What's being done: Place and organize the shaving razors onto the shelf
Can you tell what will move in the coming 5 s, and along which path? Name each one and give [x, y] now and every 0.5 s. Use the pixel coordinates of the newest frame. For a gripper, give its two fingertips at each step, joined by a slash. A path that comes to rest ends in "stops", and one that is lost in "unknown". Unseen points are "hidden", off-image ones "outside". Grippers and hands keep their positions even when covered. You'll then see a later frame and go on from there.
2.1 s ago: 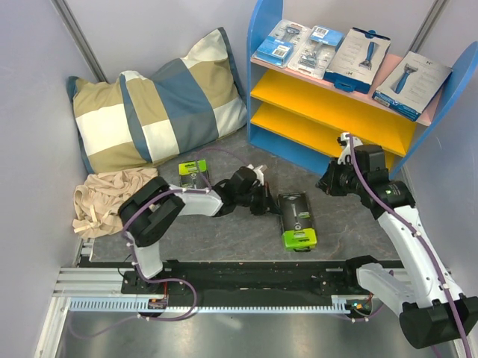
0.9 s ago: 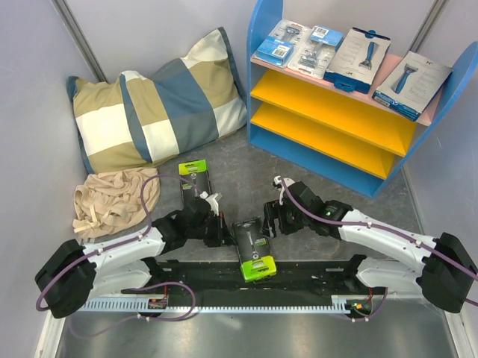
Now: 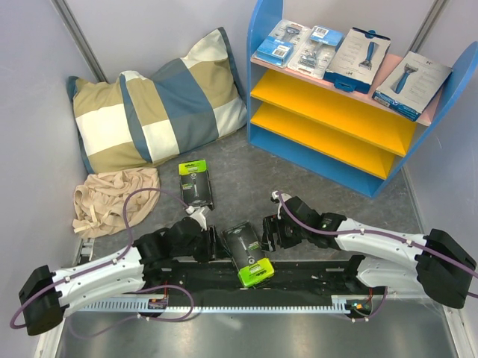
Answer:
robot's left gripper: [223, 256]/[231, 254] [217, 262]/[230, 259] [221, 264]/[233, 260] [229, 261]/[239, 259] [232, 259]/[242, 257] [235, 265]/[247, 261] [240, 262]/[251, 258] [243, 259]/[253, 261] [242, 249]/[249, 252] [248, 250]/[255, 254] [254, 247]/[260, 251]
robot's right gripper: [261, 248]/[277, 243] [259, 248]/[275, 243] [256, 249]/[271, 245] [255, 250]/[270, 245] [255, 250]/[269, 246] [253, 253]/[265, 249] [253, 255]/[262, 253] [253, 258]/[265, 254] [255, 257]/[266, 250] [258, 254]/[271, 246] [255, 248]/[264, 240]

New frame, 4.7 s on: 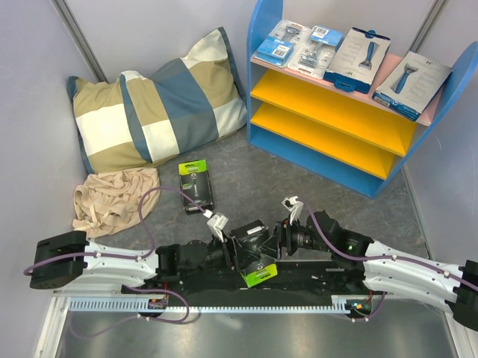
black and green razor box: [253, 253] [252, 253] [246, 214] [252, 213] [256, 214] [259, 206] [264, 194] [289, 179] [303, 169] [302, 169] [308, 171]
robot's left gripper: [249, 248]/[260, 254] [252, 245]/[259, 249] [241, 206]/[248, 210] [259, 208]/[260, 216] [265, 208]/[262, 216] [268, 197]/[266, 206] [254, 177]/[263, 191] [243, 174]/[255, 184] [260, 178]/[264, 183] [280, 183]/[280, 189] [288, 190]/[287, 190]
robot's right gripper: [257, 251]/[267, 243] [256, 248]/[266, 238] [260, 238]/[273, 224] [260, 225]/[274, 209] [254, 226]/[261, 212] [254, 218]/[258, 209] [258, 204]/[265, 197] [286, 180]/[295, 178] [290, 174]/[298, 173] [287, 175]/[293, 173] [294, 177]/[300, 176]

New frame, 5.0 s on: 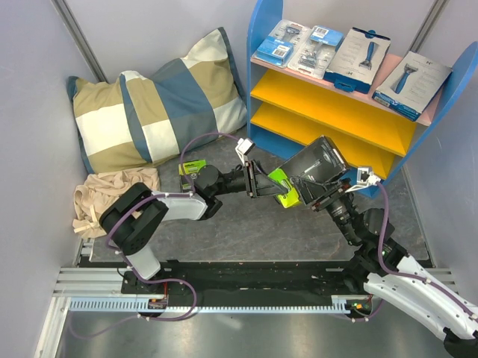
black and green razor box: [308, 172] [306, 167] [303, 157] [296, 136] [296, 115] [290, 96] [285, 81] [285, 76] stops
robot's left gripper: [289, 190]/[288, 190] [286, 184]/[286, 185] [277, 169]/[278, 169] [269, 146]/[271, 144] [272, 126]/[274, 123] [271, 109]/[274, 104] [266, 95]/[270, 88] [268, 92]/[271, 83] [268, 92]/[272, 83] [264, 94]/[274, 80] [259, 99]/[273, 86]
robot's right gripper: [294, 177]/[300, 176] [295, 175]/[305, 174] [298, 174]/[312, 176] [310, 171]/[323, 171] [319, 173]/[331, 173] [323, 176]/[336, 176] [325, 176]/[337, 177] [323, 177]/[337, 178] stops

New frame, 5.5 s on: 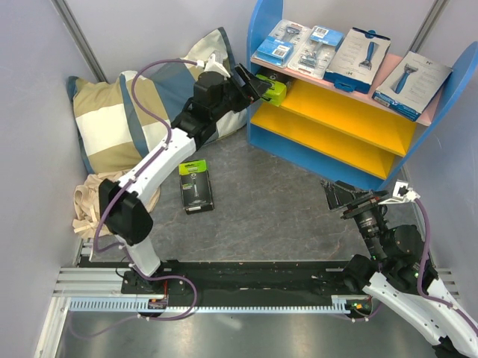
black and green razor box: [196, 186] [196, 186] [196, 186] [196, 186] [196, 186] [199, 185] [210, 192] [220, 219] [232, 245] [239, 255] [240, 255]
robot's left gripper: [253, 95]/[269, 84] [229, 95]/[248, 90] [206, 159]/[225, 152] [182, 176]/[198, 165] [180, 198]/[193, 187] [188, 198]/[197, 191] [201, 202]/[211, 197] [211, 230]/[221, 226] [216, 256]/[226, 254] [226, 268]/[240, 267] [221, 271]/[237, 267]
robot's right gripper: [322, 179]/[336, 181] [289, 176]/[309, 175] [241, 193]/[260, 188] [221, 193]/[238, 189] [201, 188]/[217, 187] [205, 192]/[214, 192] [218, 199]/[226, 199] [228, 230]/[237, 230] [234, 260]/[244, 257] [245, 271]/[256, 267] [243, 272]/[253, 267]

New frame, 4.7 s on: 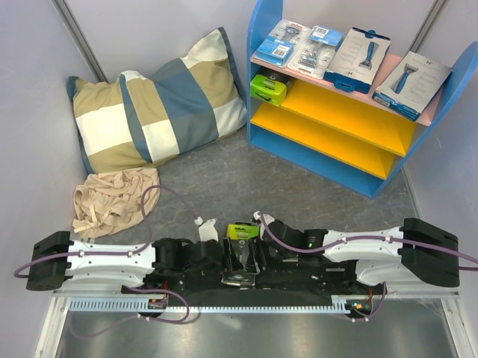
black and green razor box: [241, 255] [239, 255] [240, 255] [240, 255] [240, 253] [241, 250] [243, 249] [244, 249] [250, 246] [247, 242] [253, 230]
robot's left gripper: [224, 268]/[241, 266] [223, 271]/[239, 267] [224, 270]/[244, 266] [224, 269]/[242, 265] [223, 267]/[239, 263] [215, 251]/[231, 246] [228, 257]/[243, 256] [228, 263]/[243, 262] [239, 257]/[244, 257] [235, 250]/[238, 251] [237, 242]/[242, 243]
robot's right gripper: [245, 272]/[255, 267] [244, 272]/[254, 267] [246, 273]/[255, 269] [247, 272]/[255, 269] [248, 270]/[256, 267] [251, 266]/[259, 265] [255, 264]/[262, 263] [255, 264]/[262, 263] [258, 263]/[269, 261] [272, 248]/[290, 246] [279, 240]/[296, 236]

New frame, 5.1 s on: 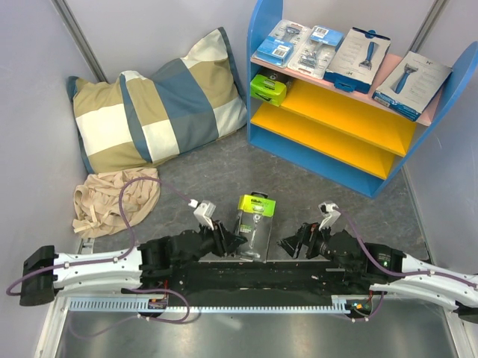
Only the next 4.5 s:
black and green razor box: [254, 227] [271, 221] [274, 219] [269, 211] [267, 188] [275, 161] [277, 153] [278, 153] [278, 153] [286, 146]
robot's left gripper: [240, 235]/[245, 237] [256, 221]/[259, 223] [262, 223]/[263, 225] [251, 207]/[252, 213] [225, 171]/[235, 176] [232, 178]/[240, 179] [250, 176]/[256, 177] [259, 174]/[263, 174] [265, 173]/[265, 172] [270, 165]/[270, 165]
robot's right gripper: [278, 241]/[294, 237] [274, 235]/[290, 228] [266, 228]/[282, 218] [258, 219]/[266, 214] [256, 198]/[265, 196] [266, 158]/[270, 161] [264, 158]/[266, 162] [266, 155]/[267, 159] [268, 156]/[269, 159] [284, 148]/[286, 151]

